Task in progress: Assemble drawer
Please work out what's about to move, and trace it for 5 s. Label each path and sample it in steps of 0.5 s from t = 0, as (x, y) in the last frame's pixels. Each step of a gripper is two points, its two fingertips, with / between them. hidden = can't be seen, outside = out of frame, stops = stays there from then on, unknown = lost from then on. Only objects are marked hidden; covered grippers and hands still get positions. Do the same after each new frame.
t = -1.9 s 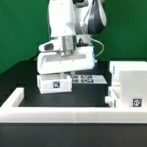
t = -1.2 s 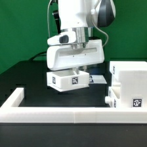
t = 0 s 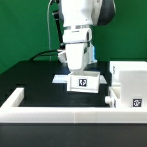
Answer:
small white drawer with knob: (83, 81) (88, 81) (93, 81) (97, 82) (98, 83) (100, 84) (101, 84) (101, 84) (101, 85) (102, 85) (102, 85)
gripper: (81, 81)/(82, 81) (85, 81)/(85, 81) (86, 81)/(86, 80) (89, 82)/(89, 81) (89, 82)/(89, 81) (92, 83)/(92, 82) (93, 83)/(93, 82) stops

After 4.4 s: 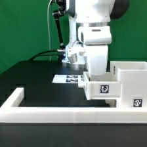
small white drawer with knob: (102, 85) (102, 85) (103, 85) (103, 86) (102, 86) (104, 86) (110, 85) (110, 85) stops
gripper: (93, 84)/(93, 83) (93, 84)/(92, 83) (93, 84)/(93, 83) (93, 84)/(93, 83) (92, 84)/(92, 84) (93, 85)/(93, 84) (99, 84)/(99, 84) (99, 85)/(97, 82) (101, 72)/(97, 66) (88, 72)/(83, 65) (87, 82)/(82, 73)

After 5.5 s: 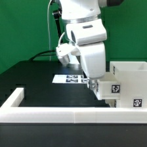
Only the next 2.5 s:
small white drawer with knob: (112, 85) (118, 85) (122, 84) (122, 85) (125, 85) (128, 85)
gripper: (93, 87)/(87, 78) (101, 88)/(96, 78) (102, 88)/(100, 79) (104, 87)/(100, 77) (102, 90)/(95, 79) (113, 89)/(107, 79)

